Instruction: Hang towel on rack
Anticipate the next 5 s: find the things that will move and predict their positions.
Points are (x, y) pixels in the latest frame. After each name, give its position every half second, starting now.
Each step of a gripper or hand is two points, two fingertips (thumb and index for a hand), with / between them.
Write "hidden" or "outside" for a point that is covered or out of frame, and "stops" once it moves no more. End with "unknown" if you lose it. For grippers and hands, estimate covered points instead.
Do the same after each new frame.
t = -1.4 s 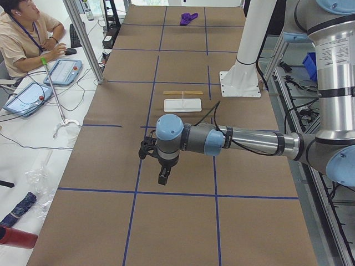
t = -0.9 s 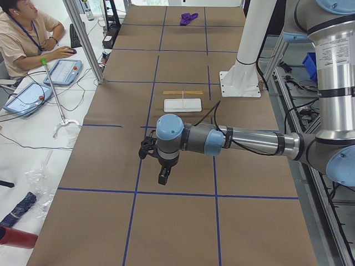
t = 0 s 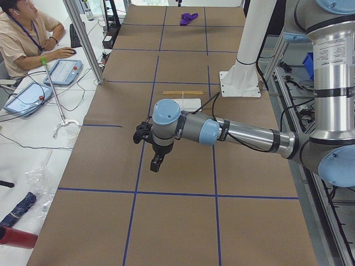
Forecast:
purple towel: (188, 19) (188, 19) (188, 19) (188, 19) (188, 20) (188, 20) (186, 19) (182, 20) (166, 30) (169, 41) (171, 48)
left gripper: (154, 172)/(155, 170) (152, 170)/(153, 168) (150, 168)/(151, 166) (149, 167)/(150, 165) (149, 166)/(150, 164) (148, 165)/(149, 163) (144, 162)/(146, 159) (139, 153)/(141, 151) (129, 122)/(130, 120) (140, 108)/(142, 106) (152, 90)/(154, 89)
right gripper: (179, 7)/(180, 7) (182, 11)/(184, 11) (186, 15)/(189, 15) (187, 16)/(190, 16) (187, 15)/(189, 15) (187, 15)/(189, 15) (185, 11)/(186, 11) (180, 8)/(182, 8) (165, 17)/(167, 17) (169, 27)/(170, 27) (173, 36)/(174, 36)
hand in image (person's right) on the right: (68, 49)/(75, 51) (63, 47)/(69, 50) (58, 46)/(62, 48) stops

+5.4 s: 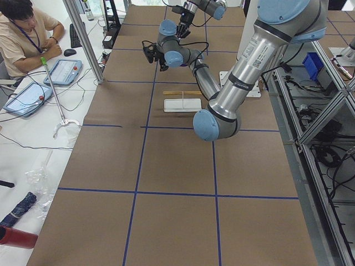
purple towel: hidden hidden (177, 60) (174, 65) (171, 70) (171, 76) (174, 83) (177, 91) (179, 95) stops
left gripper: (161, 71)/(165, 70) (165, 63)/(168, 63) (167, 58)/(171, 57) (169, 58)/(172, 57) (171, 58)/(173, 57) (172, 63)/(174, 62) (173, 75)/(175, 75) (174, 87)/(176, 87) (171, 99)/(173, 98) (165, 110)/(168, 110) (157, 140)/(159, 139)
right gripper: (177, 40)/(179, 40) (180, 40)/(182, 41) (181, 39)/(184, 40) (180, 35)/(184, 36) (180, 32)/(184, 33) (178, 27)/(182, 28) (176, 21)/(179, 21) (173, 15)/(176, 15) (175, 11)/(177, 11) (180, 9)/(181, 9) outside

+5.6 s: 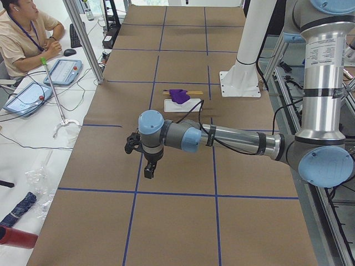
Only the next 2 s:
left gripper: (148, 178)/(149, 176) (152, 185)/(153, 183) (155, 191)/(156, 189) stops
hand in image (person's right) on the right: (55, 43)/(59, 44) (62, 45)/(68, 47) (69, 48)/(76, 50) stops

